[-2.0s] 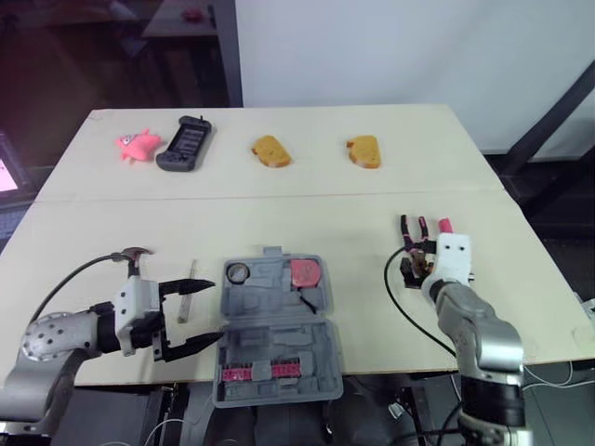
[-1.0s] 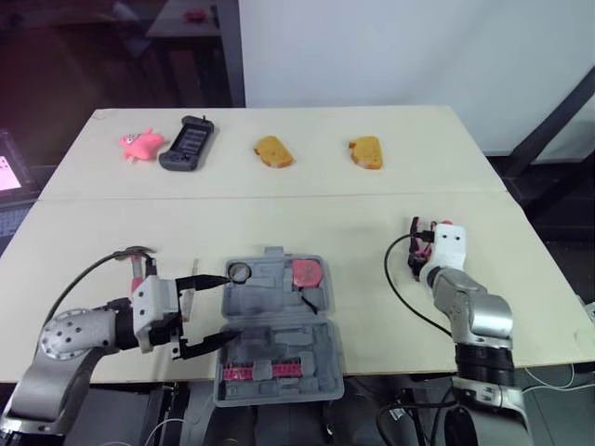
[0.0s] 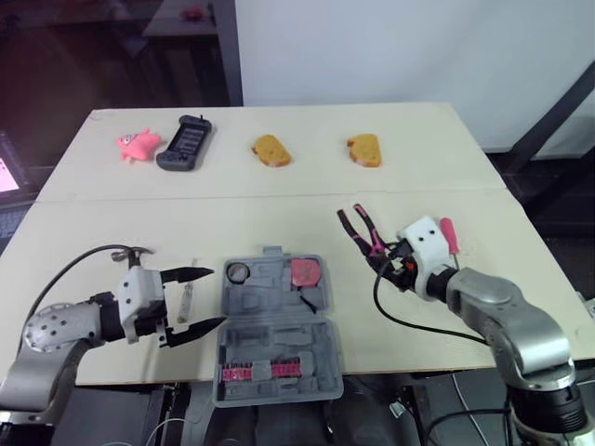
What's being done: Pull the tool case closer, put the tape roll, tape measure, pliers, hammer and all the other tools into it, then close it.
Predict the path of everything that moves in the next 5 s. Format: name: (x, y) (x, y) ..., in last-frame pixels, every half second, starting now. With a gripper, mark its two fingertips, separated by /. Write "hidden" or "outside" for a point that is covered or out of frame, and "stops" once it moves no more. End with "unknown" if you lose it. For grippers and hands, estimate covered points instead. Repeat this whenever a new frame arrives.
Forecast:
pink and black pliers: (369, 238) (305, 271) (360, 256) (359, 260) (358, 263) (364, 250) (319, 275) (276, 298) (263, 297) stops
left gripper: (215, 271)/(227, 318) (194, 272)/(207, 317) (196, 274)/(209, 321) (198, 272)/(211, 318) (199, 269)/(212, 316) (202, 268)/(214, 314) (182, 275)/(194, 321) (165, 296)/(175, 345) (165, 297)/(177, 347) (166, 293)/(178, 341) (167, 290)/(178, 338)
right gripper: (383, 263)/(391, 254) (324, 292)/(330, 278) (371, 277)/(381, 267) (369, 285)/(382, 271) (368, 287)/(382, 273) (377, 268)/(385, 258) (339, 285)/(342, 274) (297, 299)/(297, 289) (284, 299)/(284, 289) (285, 300)/(285, 290) (282, 305)/(282, 292)

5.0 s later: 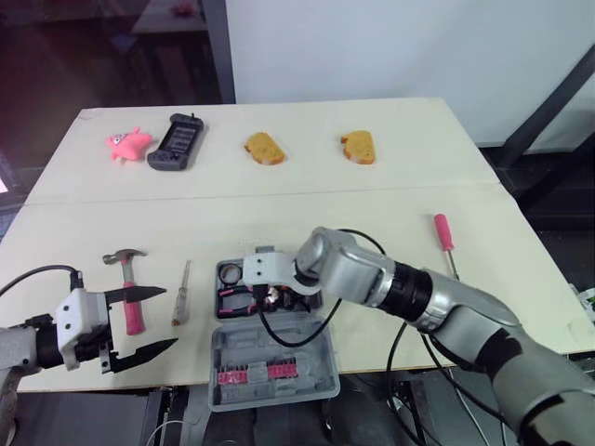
pink and black pliers: (260, 300) (260, 302) (261, 303) (261, 304) (262, 304) (262, 303) (262, 303) (263, 302) (267, 300) (271, 296) (276, 278)
grey tool case: (272, 331) (271, 333) (271, 333) (271, 333) (271, 333) (271, 333) (271, 333) (273, 332) (276, 329) (280, 325) (282, 305)
black tape roll: (231, 274) (230, 275) (230, 276) (230, 276) (230, 277) (230, 276) (230, 276) (232, 275) (236, 272) (241, 269) (248, 252)
pink tape measure: hidden hidden hidden hidden hidden hidden hidden (300, 273) (303, 272) (308, 269) (313, 256)
left gripper: (167, 290)/(178, 338) (167, 285)/(178, 333) (168, 285)/(179, 332) (168, 285)/(179, 332) (168, 284)/(179, 331) (170, 284)/(181, 330) (170, 287)/(181, 332) (183, 305)/(190, 333) (203, 315)/(207, 327) (222, 313)/(225, 319) (234, 294)/(238, 296)
right gripper: (282, 305)/(282, 292) (261, 310)/(267, 297) (260, 309)/(264, 299) (259, 307)/(262, 300) (258, 305)/(260, 300) (261, 304)/(263, 300) (264, 305)/(266, 301) (298, 310)/(301, 305) (322, 312)/(325, 307) (325, 311)/(327, 307) (325, 297)/(327, 293)

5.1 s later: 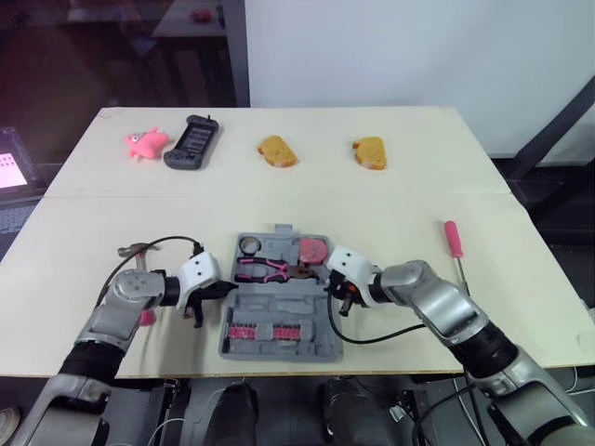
grey tool case: (282, 296) (282, 287) (283, 284) (284, 287) stops
left gripper: (234, 285)/(239, 287) (237, 275)/(242, 277) (238, 273)/(243, 274) (239, 275)/(243, 277) (239, 277)/(244, 279) (239, 278)/(244, 280) (177, 276)/(184, 290) (59, 286)/(85, 316) (58, 293)/(86, 322) (90, 294)/(117, 315) (170, 287)/(192, 290)
right gripper: (324, 290)/(326, 286) (324, 281)/(326, 278) (325, 278)/(326, 275) (326, 282)/(328, 278) (327, 283)/(329, 279) (327, 283)/(329, 280) (387, 288)/(392, 280) (475, 317)/(498, 285) (470, 305)/(494, 274) (436, 302)/(455, 268) (358, 313)/(364, 268)

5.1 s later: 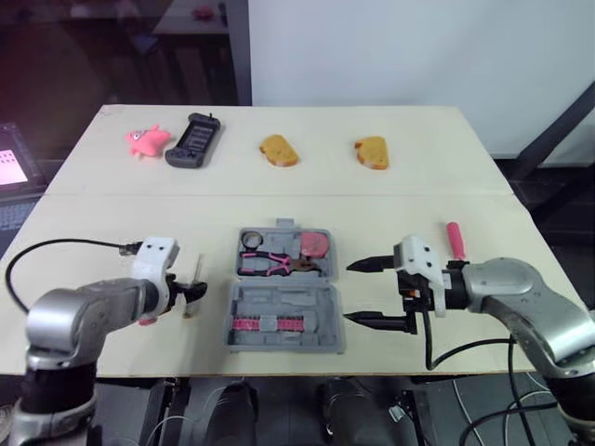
clear tester screwdriver: (193, 286) (197, 287) (194, 287) (177, 271) (205, 278) (226, 279) (204, 273) (205, 268) (203, 271) (197, 266) (206, 262)
left gripper: (186, 286)/(207, 285) (188, 284)/(208, 285) (193, 283)/(205, 293) (181, 269)/(177, 291) (212, 270)/(217, 278) (232, 273)/(235, 280) (202, 268)/(210, 273) (199, 264)/(213, 270) (198, 264)/(215, 272) (198, 260)/(205, 263) (210, 256)/(215, 262)
right gripper: (342, 315)/(346, 269) (340, 315)/(346, 269) (340, 312)/(348, 267) (337, 303)/(348, 260) (324, 292)/(339, 253) (319, 294)/(337, 254) (323, 293)/(342, 256) (324, 294)/(343, 258) stops

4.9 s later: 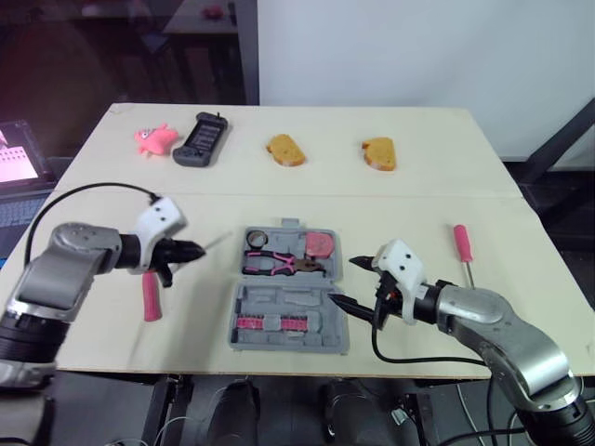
clear tester screwdriver: (199, 254) (236, 296) (259, 289) (274, 287) (279, 289) stops
left gripper: (201, 247)/(206, 253) (245, 291)/(248, 301) (265, 284)/(266, 292) (277, 282)/(278, 290) (279, 285)/(279, 292) (277, 287)/(278, 298) (274, 285)/(277, 303) (268, 268)/(273, 291) (261, 259)/(263, 278) (266, 275)/(269, 287) (271, 290)/(275, 296)

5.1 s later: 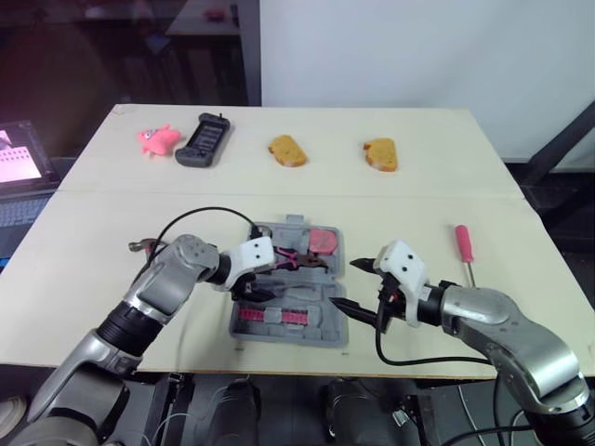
black tape roll: (262, 234) (258, 240) (257, 240) (257, 241) (257, 241) (256, 241) (254, 241) (254, 241) (251, 242) hidden hidden
left gripper: (272, 294)/(276, 297) (269, 279)/(272, 283) (262, 273)/(266, 278) (242, 260)/(246, 264) (190, 256)/(198, 274) (137, 265)/(155, 302) (105, 282)/(129, 315) (173, 258)/(190, 292) (276, 282)/(280, 286) stops
right gripper: (329, 298)/(350, 263) (329, 298)/(350, 263) (329, 298)/(349, 263) (328, 298)/(348, 263) (355, 297)/(375, 263) (407, 298)/(429, 265) (447, 305)/(470, 274) (440, 298)/(463, 268) (402, 298)/(421, 265) (398, 299)/(418, 266) (394, 301)/(415, 266)

